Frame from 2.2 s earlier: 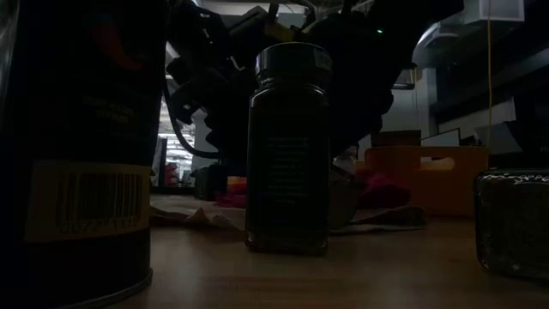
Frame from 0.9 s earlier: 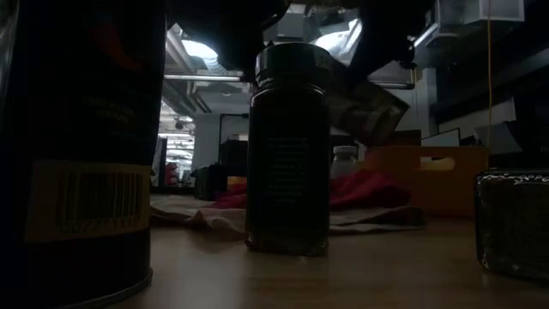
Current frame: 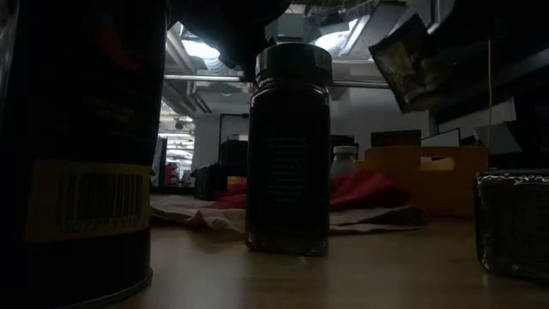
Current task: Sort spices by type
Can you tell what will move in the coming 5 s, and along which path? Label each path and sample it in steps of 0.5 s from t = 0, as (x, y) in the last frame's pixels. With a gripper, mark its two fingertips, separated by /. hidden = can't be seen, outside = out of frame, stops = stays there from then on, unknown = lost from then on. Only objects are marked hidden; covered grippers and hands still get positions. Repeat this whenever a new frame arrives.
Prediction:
brown spice pouch: (412, 65) (417, 108) (421, 133) (425, 155) (427, 166) stops
dark spice pouch with label: hidden hidden hidden hidden hidden hidden hidden hidden hidden (539, 133) (477, 103)
left gripper: (259, 91)/(281, 79) (257, 77)/(287, 57) stops
right gripper: (419, 62)/(426, 69) (426, 98)/(433, 105) (429, 114)/(437, 120) (431, 124)/(442, 129) (432, 117)/(447, 124) (434, 111)/(450, 116) outside (528, 159)/(547, 159) (529, 151)/(547, 151) (531, 141)/(547, 141) (471, 111)/(487, 112)

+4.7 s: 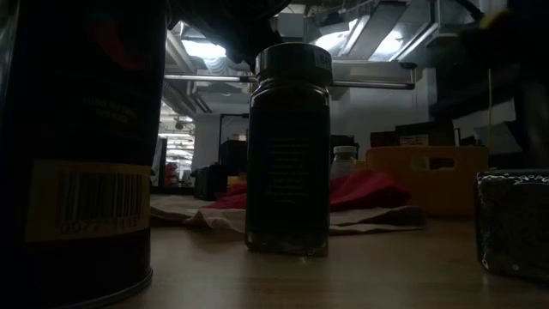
dark spice pouch with label: (539, 133) (436, 82) (438, 118) (446, 134) (441, 145) (437, 157) stops
left gripper: (257, 77)/(287, 57) (257, 77)/(287, 57) (257, 77)/(287, 57) (257, 77)/(287, 57) (257, 80)/(286, 61) (257, 83)/(285, 64) (255, 94)/(281, 80) (251, 123)/(272, 112) (235, 155)/(253, 151) (214, 161)/(230, 165) (209, 168)/(226, 172)
right gripper: (532, 137)/(547, 137) (431, 93)/(446, 94) (433, 133)/(449, 134) (446, 148)/(461, 148) (448, 155)/(462, 155) (451, 162)/(464, 162) stops

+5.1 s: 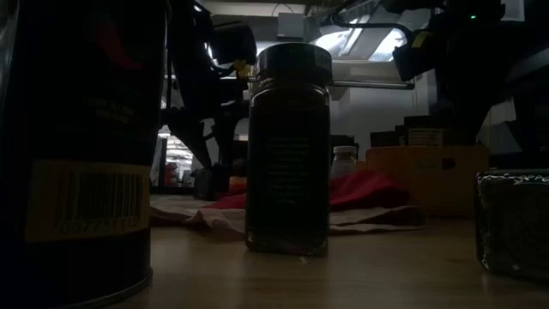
small dark spice tin: (211, 183) (209, 183) (207, 180) (206, 152) (204, 117) hidden hidden hidden hidden hidden hidden
left gripper: (209, 170)/(226, 173) (206, 179)/(224, 182) (206, 184)/(224, 185) (210, 154)/(226, 152) (210, 117)/(226, 112) outside outside outside outside outside outside

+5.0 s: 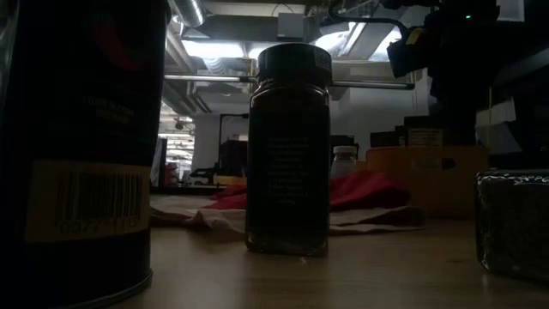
dark spice pouch with label: (436, 159) (436, 159) (436, 159) (436, 159) (431, 158) (426, 158) stops
right gripper: (451, 163)/(466, 163) (451, 163)/(466, 163) (451, 163)/(466, 163) (451, 163)/(466, 163) (419, 143)/(431, 140) (387, 123)/(397, 118) (346, 88)/(353, 81) (282, 15)/(288, 6) (275, 15)/(280, 4) (274, 13)/(283, 8) outside

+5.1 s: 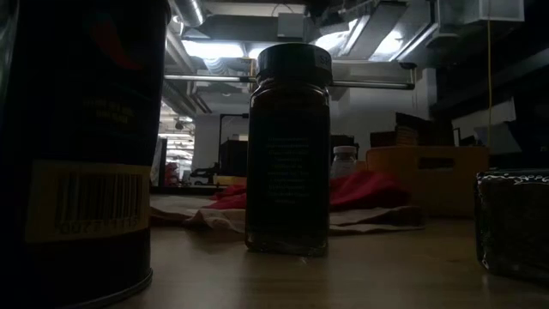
dark spice box with red edge: hidden hidden hidden hidden (318, 71) (331, 80) (345, 89) (340, 92) (336, 95) (297, 90) (207, 74)
left gripper: outside outside outside outside (292, 36)/(282, 40) (301, 58)/(291, 62) (309, 79)/(300, 84) (312, 82)/(303, 87) (315, 86)/(306, 89) (287, 82)/(277, 85) (213, 69)/(202, 70)
right gripper: outside outside outside outside (323, 63)/(338, 71) (336, 67)/(351, 73) (350, 70)/(365, 76) (349, 74)/(364, 81) (349, 77)/(364, 86) (354, 72)/(374, 80) (368, 55)/(400, 58)

